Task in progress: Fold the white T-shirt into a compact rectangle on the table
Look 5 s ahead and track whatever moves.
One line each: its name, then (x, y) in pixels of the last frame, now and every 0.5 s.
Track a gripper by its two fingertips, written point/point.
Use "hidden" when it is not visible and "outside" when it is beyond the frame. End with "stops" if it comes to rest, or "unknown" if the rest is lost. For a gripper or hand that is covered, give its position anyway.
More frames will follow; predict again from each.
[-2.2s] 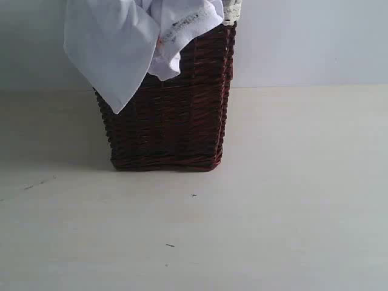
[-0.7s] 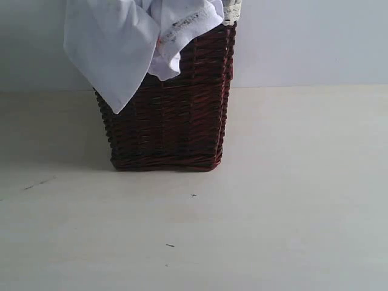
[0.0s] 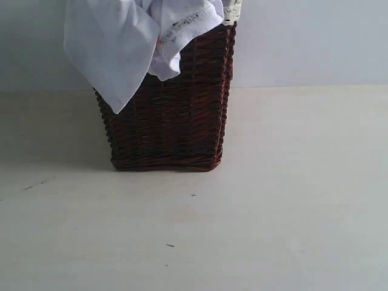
white T-shirt: (133, 33) (133, 33) (133, 33) (136, 32) (138, 30) (139, 16) (107, 7) (62, 14) (19, 27) hidden (173, 91)
brown wicker basket: (161, 84) (161, 84) (161, 84) (161, 84) (161, 84) (161, 84) (150, 85) (142, 86) (140, 86) stops
robot's left gripper: outside outside outside (94, 91)/(108, 90) (107, 98)/(146, 85) outside outside stops
robot's right gripper: outside outside outside (346, 144)/(346, 144) (332, 144)/(332, 144) (331, 145)/(331, 145) (328, 147)/(328, 147) (328, 147)/(328, 147) (325, 149)/(326, 149) (325, 149)/(325, 149) (305, 142)/(310, 140)

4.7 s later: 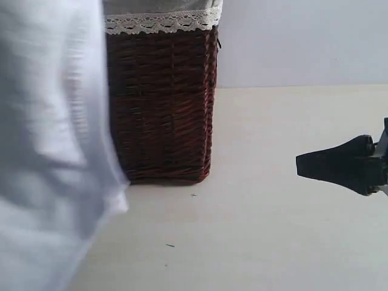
white T-shirt: (42, 145) (167, 96) (155, 107) (156, 119) (198, 136) (239, 152) (266, 162) (274, 169) (289, 178) (307, 189) (307, 182)
robot's right gripper: (325, 148)/(325, 148) (284, 139)/(303, 129) (262, 115)/(277, 98) (281, 7)/outside outside outside outside outside outside outside outside

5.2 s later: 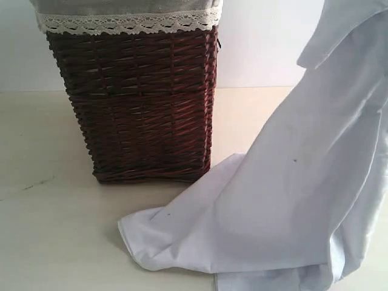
white T-shirt: (306, 179) (305, 179) (306, 179) (309, 185) (312, 188) (312, 190) (271, 150) (227, 103) (212, 73) (192, 72) (203, 177)
robot's left gripper: outside (131, 146)/(144, 156) (211, 226)/(223, 247) (255, 264)/outside (309, 246)/(339, 287) (336, 260)/(338, 262) (160, 155)/(161, 157) outside outside stops

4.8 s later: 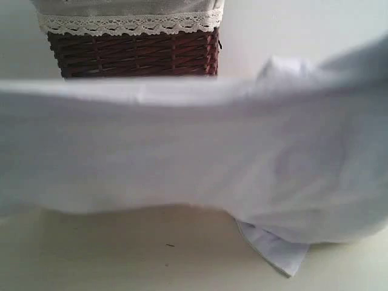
white T-shirt: (206, 152) (200, 206) (194, 260) (194, 264) (194, 252) (194, 248) (194, 246) (194, 246) (194, 248) (194, 254) (194, 258)
robot's left gripper: outside outside (31, 184)/(31, 184) (93, 228)/(94, 229) (93, 215)/(94, 215) (63, 196)/(64, 196) (43, 208)/(44, 208) (26, 246)/(54, 264) (28, 246)/(57, 264) (26, 258)/(55, 276) (37, 261)/(65, 279)
robot's right gripper: outside outside (335, 203)/(336, 202) (317, 230)/(317, 230) (298, 206)/(298, 206) (310, 161)/(310, 161) (307, 212)/(314, 206) (311, 241)/(327, 228) (341, 251)/(343, 249) outside outside

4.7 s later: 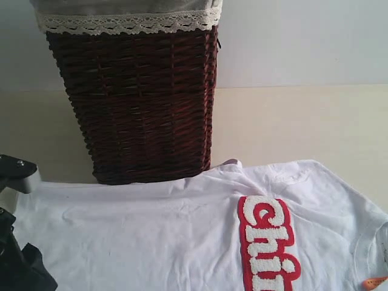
white T-shirt: (194, 258) (194, 258) (194, 258) (194, 258) (185, 249) stops
robot's left gripper: (27, 274)/outside (44, 264)/(72, 280) (56, 279)/(71, 288) (69, 255)/(82, 263) (51, 238)/(67, 240) (53, 243)/(63, 251) (32, 267)/(42, 289) (43, 254)/(61, 282) (43, 254)/(62, 282) (35, 269)/outside (3, 228)/(8, 266)
robot's right gripper: outside (356, 257)/(373, 251) (318, 251)/(318, 251) (294, 224)/(295, 224) (281, 199)/(281, 199) (296, 253)/(296, 253) (277, 263)/(289, 246) (257, 287)/(268, 268) (252, 288)/(252, 287) outside outside

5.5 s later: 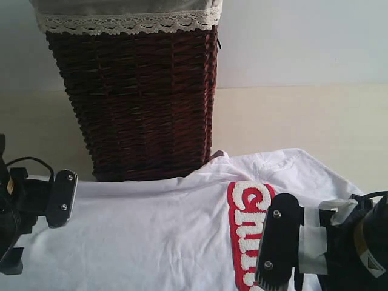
white T-shirt: (185, 252) (185, 252) (183, 252) (183, 252) (183, 252) (183, 252) (184, 249) (190, 210) (188, 149) (179, 90) (173, 55)
robot's left gripper: (28, 233)/(19, 273) (32, 239)/(22, 288) (24, 261)/(23, 266) (25, 258)/(25, 261) (29, 255)/(29, 257) (31, 253)/(31, 256) (32, 252)/(32, 255) outside outside outside outside
robot's right gripper: outside/(342, 261) outside/(338, 262) outside/(337, 262) (342, 264)/(349, 246) (319, 256)/(319, 256) (322, 283)/(339, 249) (332, 272)/(335, 265) (343, 161)/(344, 159) (381, 94)/(383, 92) outside outside

